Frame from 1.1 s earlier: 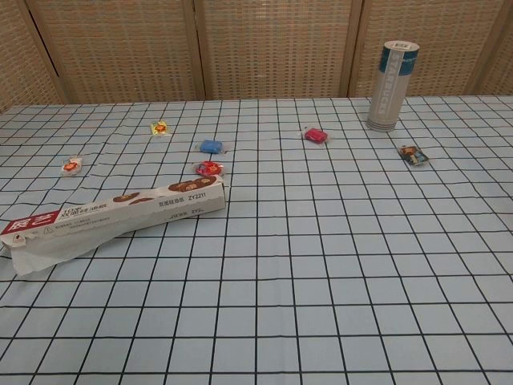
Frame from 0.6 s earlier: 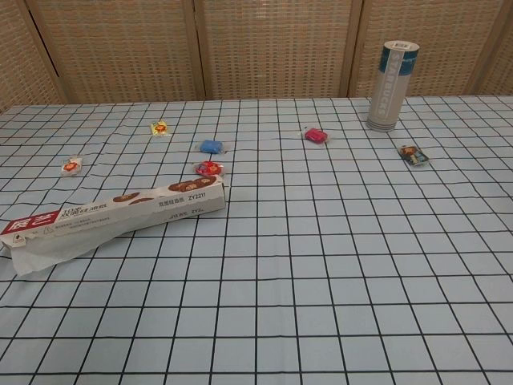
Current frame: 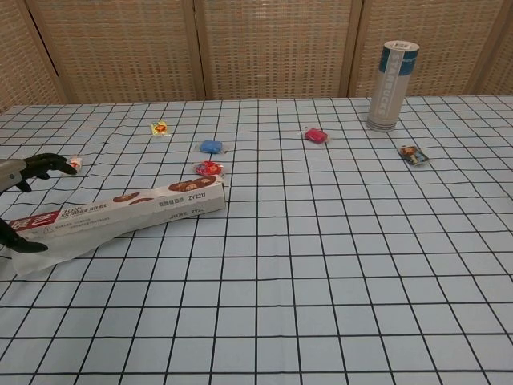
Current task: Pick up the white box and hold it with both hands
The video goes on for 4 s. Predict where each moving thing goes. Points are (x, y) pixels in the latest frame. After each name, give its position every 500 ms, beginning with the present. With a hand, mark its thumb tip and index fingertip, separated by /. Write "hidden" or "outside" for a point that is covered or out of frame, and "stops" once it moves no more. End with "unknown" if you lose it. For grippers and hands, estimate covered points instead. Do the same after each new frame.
white baking paper box: (115, 217) (113, 212) (135, 186) (184, 156) (314, 147) (375, 136) (384, 131) (388, 129) (397, 124)
red wrapped candy: (208, 168) (209, 168) hidden hidden hidden (214, 160) stops
left robot hand: (46, 248)/(76, 172) (62, 243)/(79, 201) (83, 217)/(98, 179) (121, 187)/(141, 145) (237, 172)/(257, 132) (289, 163)/(309, 119) (296, 155)/(314, 110) (277, 147)/(302, 83) (244, 140)/(282, 33)
right robot hand: outside outside outside outside (492, 161)/(425, 63) (441, 172)/(384, 86) (417, 168)/(379, 95) (409, 152)/(403, 98) (420, 148)/(415, 95)

